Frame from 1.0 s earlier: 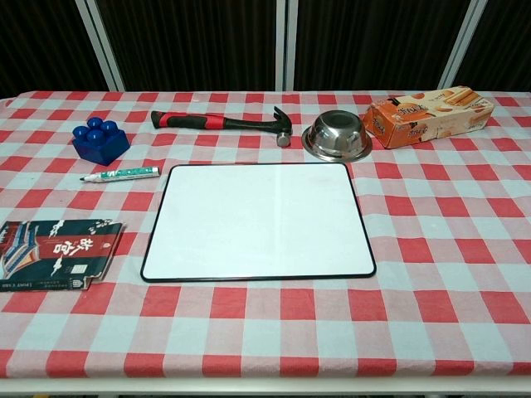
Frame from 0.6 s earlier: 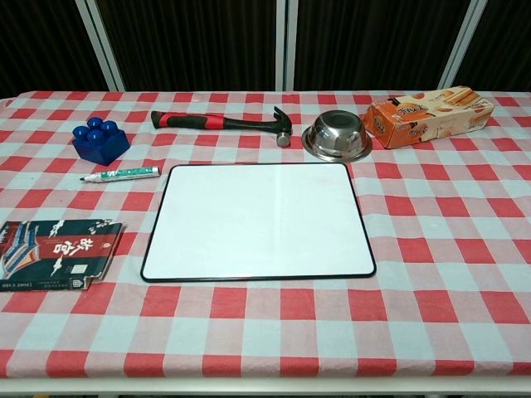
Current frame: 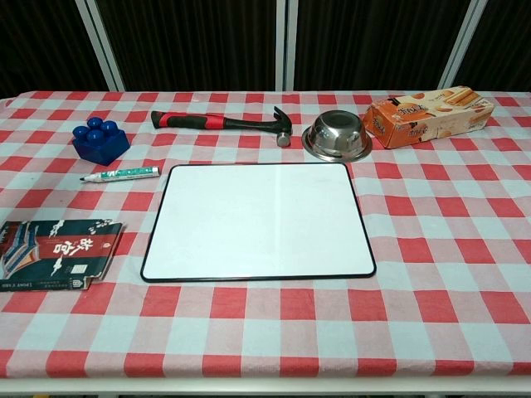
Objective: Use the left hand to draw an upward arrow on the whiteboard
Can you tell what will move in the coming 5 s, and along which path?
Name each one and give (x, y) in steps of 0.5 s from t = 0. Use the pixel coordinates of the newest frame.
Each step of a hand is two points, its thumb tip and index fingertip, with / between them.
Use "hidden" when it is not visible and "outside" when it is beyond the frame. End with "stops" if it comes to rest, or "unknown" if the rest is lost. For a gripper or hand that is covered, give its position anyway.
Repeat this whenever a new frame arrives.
green and white marker: (121, 174) (121, 174) (121, 174) (121, 174) (121, 177) (120, 176) (128, 167) (172, 156) (213, 168) (222, 176) (232, 178)
left robot hand: outside (108, 159)/(111, 135) (129, 172)/(125, 157) (131, 180)/(126, 167) (133, 184)/(127, 171) (131, 183)/(124, 171) (140, 171)/(129, 160) (181, 159)/(170, 150) (219, 172)/(210, 162) (229, 180)/(220, 170) (239, 181)/(229, 171)

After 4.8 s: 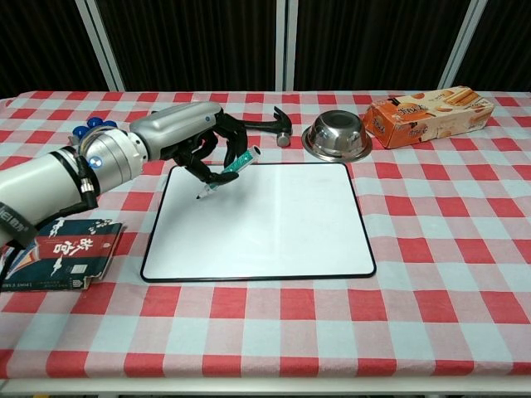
green and white marker: (230, 172) (235, 186) (234, 184) (241, 180) (272, 181) (309, 182) (271, 182) (249, 188) (258, 210) (243, 208) (170, 172)
left robot hand: (237, 175)/(227, 166) (243, 189)/(233, 179) (243, 187)/(232, 177) (250, 182)/(240, 173) (282, 183)/(270, 175) (320, 184)/(306, 177) (282, 184)/(269, 177) (261, 189)/(248, 182) (269, 212)/(256, 203) (254, 211)/(241, 201) (182, 177)/(171, 166)

